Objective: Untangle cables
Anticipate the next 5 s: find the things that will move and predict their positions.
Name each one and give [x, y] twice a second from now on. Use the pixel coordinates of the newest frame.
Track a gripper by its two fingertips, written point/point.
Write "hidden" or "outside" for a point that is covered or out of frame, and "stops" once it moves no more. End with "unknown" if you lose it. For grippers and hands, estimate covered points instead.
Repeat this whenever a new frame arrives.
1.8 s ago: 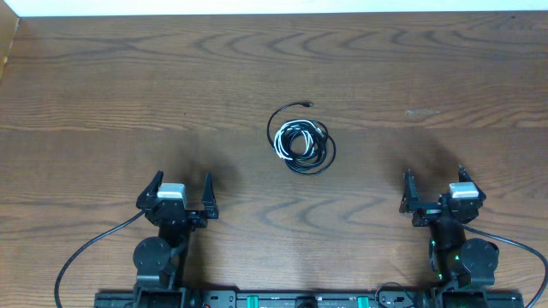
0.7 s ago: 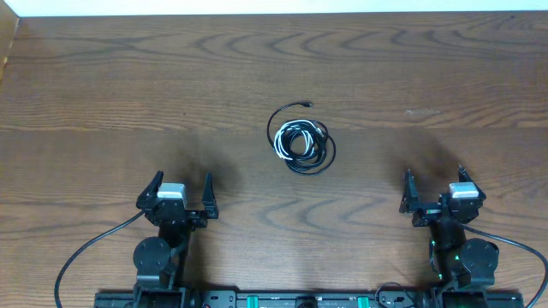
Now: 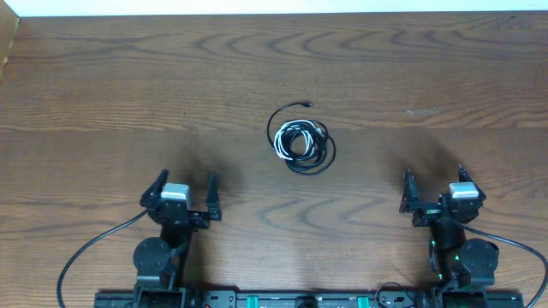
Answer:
robot's left gripper: [169, 173]/[212, 176] [180, 166]/[224, 178] [172, 144]/[219, 152] [208, 181]/[246, 185] [209, 186]/[251, 187] [205, 163]/[251, 164] [219, 168]/[263, 162] [235, 173]/[276, 167] [241, 171]/[283, 166] [255, 165]/[297, 162] [255, 165]/[297, 163]

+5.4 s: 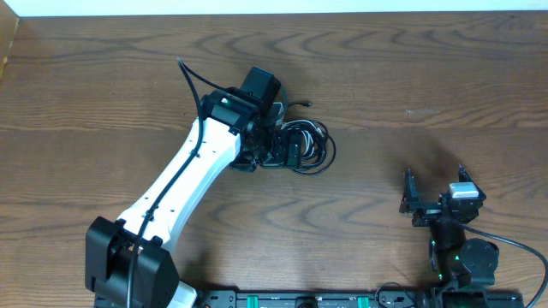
black cable: [304, 144] [304, 144] [304, 144] [304, 144] [304, 144] [307, 146] [313, 152] [309, 149] [314, 124] [297, 147] [298, 161]
white cable: [295, 139] [295, 139] [295, 139] [295, 139] [296, 139] [300, 139] [305, 140] [311, 132] [321, 116] [301, 140] [294, 147]
robot's left gripper: [256, 165]/[297, 162] [257, 162]/[298, 157] [261, 157]/[297, 148] [285, 162]/[310, 150] [288, 160]/[314, 149] [290, 157]/[300, 153] [299, 133]/[301, 133] [301, 122]/[303, 121] [300, 83]/[302, 83] [299, 103]/[301, 103] [285, 103]/[287, 103]

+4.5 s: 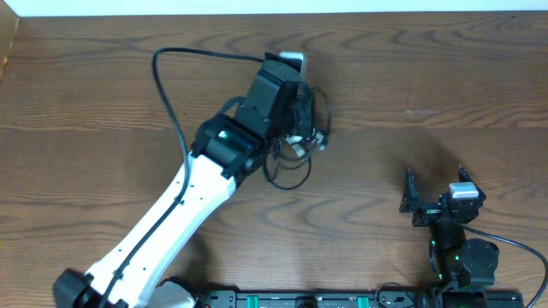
black cable: [296, 149] [298, 162] [300, 167] [303, 166] [308, 164] stops
white cable: [300, 141] [294, 147] [297, 150] [300, 152] [303, 154] stops
robot's left gripper: [301, 100]/[303, 100] [285, 107]/[287, 107] [290, 119]/[292, 119] [272, 117]/[297, 119] [242, 151]/[291, 155] [208, 162]/[257, 158] [167, 175]/[211, 153] stops
robot's right gripper: [408, 172]/[457, 169] [408, 172]/[457, 169] [408, 172]/[457, 169] [408, 172]/[457, 169] [368, 197]/[398, 177] [396, 199]/[431, 168] [390, 155]/[410, 142] [345, 170]/[382, 160] [351, 124]/[379, 119] [341, 129]/[359, 125] [339, 125]/[356, 123]

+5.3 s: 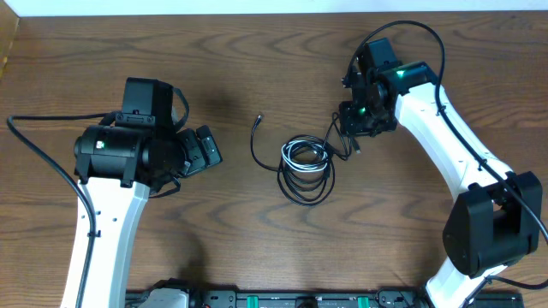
black cable: [311, 163] [318, 147] [357, 67] [332, 121] [327, 97] [320, 76] [329, 127] [328, 129] [327, 130] [315, 128] [301, 138]
white cable: [305, 156] [313, 141] [350, 64] [320, 111] [321, 83] [317, 63] [321, 117] [323, 118] [324, 119] [309, 119] [299, 133]
robot's right gripper: [343, 130]/[351, 130] [346, 106]/[346, 106] [350, 41]/[350, 41] [328, 47]/[328, 47] [314, 54]/[314, 54] outside [328, 17]/[328, 17] [348, 47]/[348, 47] [360, 36]/[360, 36] [318, 65]/[318, 65] [305, 98]/[326, 93]

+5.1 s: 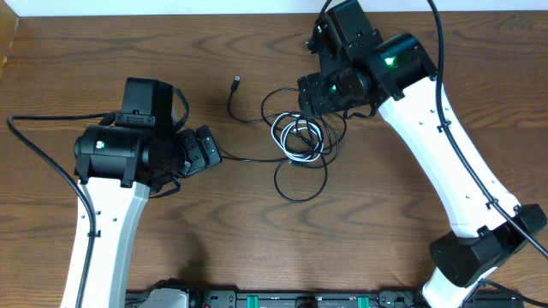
black cable: [298, 142] [298, 142] [287, 121] [330, 132] [301, 116] [315, 124] [320, 142] [312, 153] stops
white cable: [297, 138] [297, 138] [288, 104] [326, 110] [294, 99] [308, 103] [319, 125] [316, 143] stops
robot's right gripper: [301, 102]/[332, 96] [305, 136]/[328, 130] [304, 88]/[304, 88] [349, 34]/[349, 34] [272, 34]/[272, 34] [301, 48]/[301, 48] [323, 66]/[323, 66] [320, 79]/[345, 77] [302, 114]/[344, 107] [317, 138]/[346, 132] [329, 134]/[340, 132]

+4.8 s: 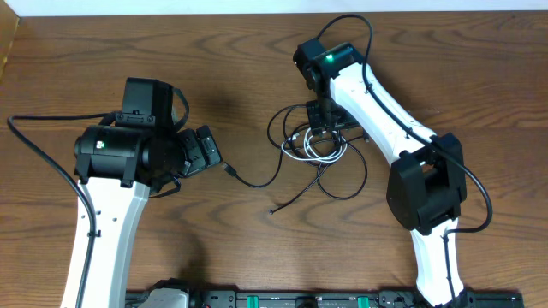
black cable: [312, 153] [313, 155] [309, 133] [327, 138] [344, 146] [361, 155] [342, 149] [335, 146] stops
white cable: [316, 143] [320, 147] [309, 118] [325, 126] [345, 134] [365, 143] [340, 142] [330, 142] stops
robot's right gripper: [322, 131]/[345, 127] [339, 131]/[339, 131] [338, 33]/[338, 33] outside outside [323, 26]/[323, 26] [342, 32]/[342, 32] [322, 70]/[374, 63] [296, 121]/[337, 107] [303, 160]/[325, 148] [308, 158]/[321, 149]

